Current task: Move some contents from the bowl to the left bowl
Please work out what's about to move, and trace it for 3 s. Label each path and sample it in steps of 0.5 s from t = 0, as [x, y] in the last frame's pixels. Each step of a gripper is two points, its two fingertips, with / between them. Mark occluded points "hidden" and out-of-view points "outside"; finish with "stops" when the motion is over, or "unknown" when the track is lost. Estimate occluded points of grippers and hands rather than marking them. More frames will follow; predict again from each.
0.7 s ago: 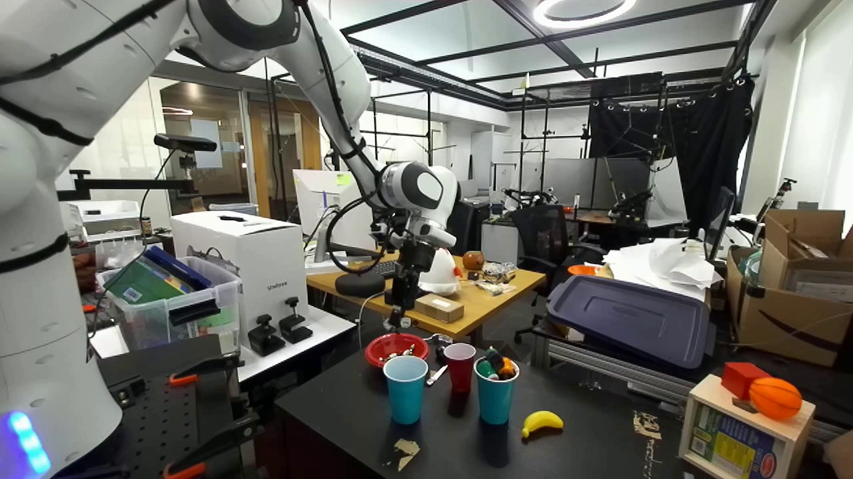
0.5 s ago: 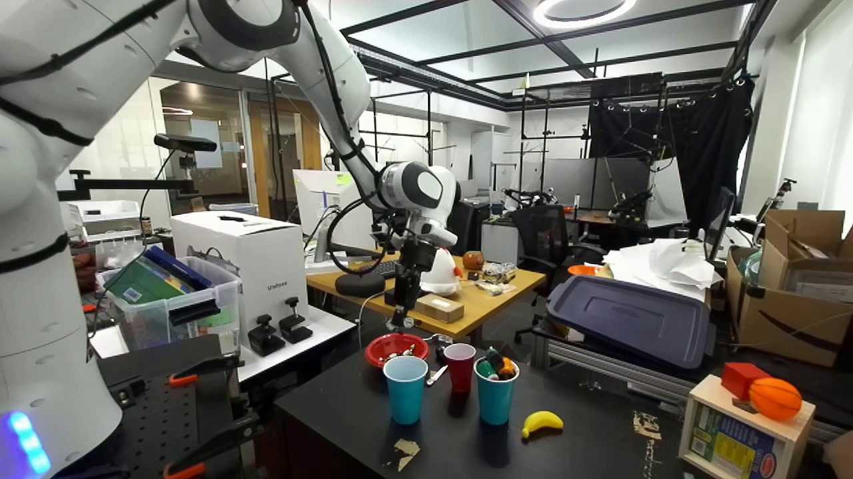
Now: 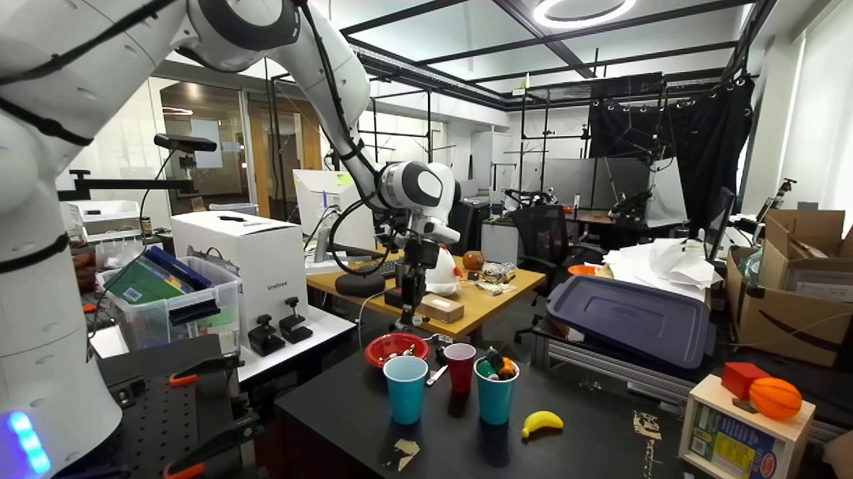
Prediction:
gripper: [406, 323]/[408, 323] [412, 321]/[413, 321] [412, 321]/[413, 321] [412, 322]/[413, 321] [409, 322]/[410, 322] [405, 320]/[409, 321] [427, 314]/[425, 308]

